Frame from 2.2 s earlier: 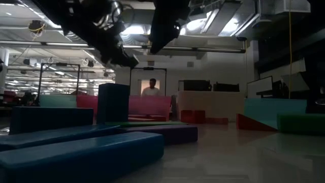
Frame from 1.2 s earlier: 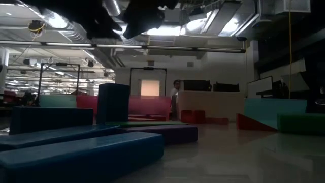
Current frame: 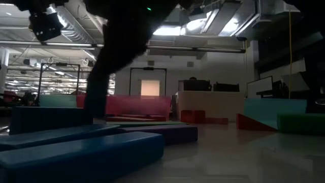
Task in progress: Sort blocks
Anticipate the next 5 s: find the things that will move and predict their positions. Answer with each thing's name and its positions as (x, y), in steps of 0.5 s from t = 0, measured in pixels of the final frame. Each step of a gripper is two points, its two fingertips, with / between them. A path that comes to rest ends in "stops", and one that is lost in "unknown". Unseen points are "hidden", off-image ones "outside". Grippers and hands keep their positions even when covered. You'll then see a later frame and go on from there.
short blue block: (96, 97) (99, 54) (113, 70) hidden hidden hidden hidden hidden hidden hidden hidden
small blue block: hidden hidden hidden hidden hidden hidden hidden hidden (112, 41) (107, 60) hidden
robot's left gripper: (62, 26)/(54, 3) (23, 16)/outside (20, 14)/outside (30, 34)/(4, 6) outside outside outside outside (98, 44)/(97, 41) (104, 64)/(106, 66) (97, 76)/(102, 78)
robot's right gripper: (91, 79)/(93, 80) (95, 50)/(100, 50) (110, 57)/(115, 57) (111, 56)/(118, 57) (127, 29)/(133, 32) (142, 2)/(146, 11) outside (234, 3)/(225, 16) (323, 69)/(304, 72) (317, 104)/(302, 100) (317, 122)/(303, 116)

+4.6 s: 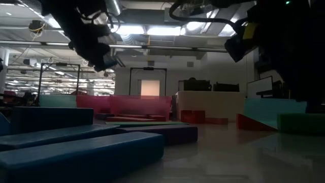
green block: (303, 124) (302, 124) (300, 125) (299, 125) (298, 125) (269, 115) (196, 88) (139, 74) (133, 93) hidden hidden
robot's left gripper: (102, 67)/(104, 68) (98, 80)/(103, 82) (111, 69)/(115, 68) (112, 61)/(114, 58) (106, 64)/(108, 62) (106, 61)/(108, 57) (95, 38)/(91, 26) (63, 24)/(46, 4) (29, 65)/outside (10, 114)/outside (18, 129)/outside
robot's right gripper: (318, 107)/(303, 103) (317, 122)/(303, 116) (289, 120)/(288, 120) (290, 122)/(288, 121) (291, 130)/(286, 126) (285, 137)/(281, 133) (187, 91)/(190, 95) (130, 62)/(135, 65) (128, 82)/(135, 85) (134, 55)/(142, 62) (146, 19)/(154, 34)

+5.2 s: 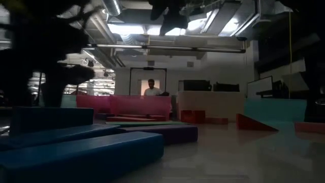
long orange block: (131, 120) (131, 120) (131, 120) (131, 120) (131, 120) (91, 84) (65, 50) (65, 44) (66, 44) (73, 57) (77, 74)
robot's left gripper: (46, 121)/(27, 122) (93, 65)/(88, 63) (96, 56)/(98, 57) (98, 71)/(101, 76) (85, 67)/(85, 65) (61, 48)/(66, 33) (59, 47)/(69, 33) (57, 43)/(66, 32) (60, 38)/(62, 36) (70, 53)/(71, 51) (70, 66)/(72, 66)
robot's right gripper: (153, 20)/(160, 35) (147, 6)/(160, 23) (125, 59)/(143, 67) (120, 114)/(142, 111) (127, 132)/(145, 130) (93, 101)/(105, 105) (55, 41)/(66, 50) (58, 38)/(69, 47) (59, 39)/(70, 48) (26, 9)/(51, 42) (44, 22)/(66, 59)

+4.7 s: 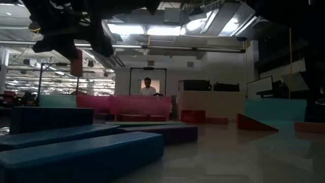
long orange block: (76, 63) (77, 81) hidden hidden hidden hidden hidden hidden hidden hidden hidden
long dark blue block: (52, 121) (52, 121) (52, 121) (49, 121) (48, 95) (64, 89) (90, 106) hidden hidden hidden hidden
robot's left gripper: (74, 60)/(75, 59) (74, 70)/(76, 70) (71, 85)/(77, 87) (75, 68)/(80, 69) (70, 42)/(75, 37) (45, 25)/(48, 17) (45, 22)/(48, 13) (83, 33)/(82, 23) (108, 68)/(100, 67) (113, 109)/(104, 111) (111, 122)/(102, 125)
robot's right gripper: outside/(43, 33) (54, 32)/(69, 63) (49, 63)/(63, 78) (58, 113)/(69, 119) (55, 107)/(62, 110) (79, 77)/(86, 80) (99, 79)/(107, 82) (111, 47)/(119, 53) (136, 10)/(143, 18) (149, 0)/(155, 11) outside/(162, 4)

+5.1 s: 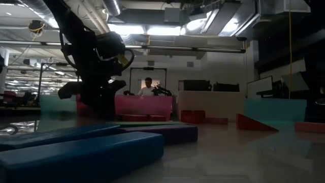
small purple block: (105, 117) (132, 104) (159, 90) (187, 77) hidden hidden hidden hidden hidden hidden hidden
flat orange block: (216, 121) (216, 121) (216, 121) (216, 121) (216, 121) (216, 121) (216, 117) (217, 97) (217, 77) (218, 61) hidden
robot's left gripper: (109, 122)/(102, 124) (126, 79)/(122, 78) (176, 36)/(176, 35) (190, 76)/(192, 77) (187, 72)/(191, 71) (160, 56)/(161, 56) (127, 23)/(125, 18) (86, 6)/outside (79, 30)/(73, 21) (87, 49)/(82, 41) (104, 41)/(100, 31)
robot's right gripper: outside/(167, 3) outside/(198, 7) outside/(202, 10) (196, 11)/(211, 18) (226, 63)/(238, 62) (217, 95)/(228, 93) (218, 117)/(228, 115) (218, 127)/(224, 126) (215, 98)/(220, 101) (224, 57)/(226, 59) (253, 69)/(254, 68)

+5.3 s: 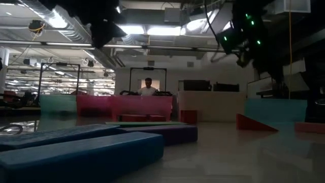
red wedge block: (254, 123) (254, 123) (254, 123) (254, 123) (254, 123) (254, 123) (254, 123) (253, 123) (244, 123) (231, 123) (219, 123)
flat red block: (132, 117) (132, 117) (132, 117) (132, 114) (152, 59) (169, 60) (189, 76) hidden hidden hidden hidden
robot's left gripper: (124, 35)/(123, 24) (135, 89)/(138, 88) (133, 117)/(138, 118) (134, 116)/(136, 116) (154, 62)/(155, 59) (172, 60)/(174, 58) (191, 77)/(193, 75) (190, 83)/(196, 79) (196, 69)/(200, 63) (156, 42)/(159, 33) (134, 28)/(135, 18)
robot's right gripper: (281, 83)/(282, 80) (292, 93)/(291, 90) (263, 77)/(266, 77) (227, 45)/(230, 53) (235, 36)/(236, 43) (243, 33)/(244, 43) (251, 83)/(251, 84) (267, 118)/(264, 113) (261, 136)/(259, 130) (220, 130)/(221, 130) (226, 132)/(226, 131)

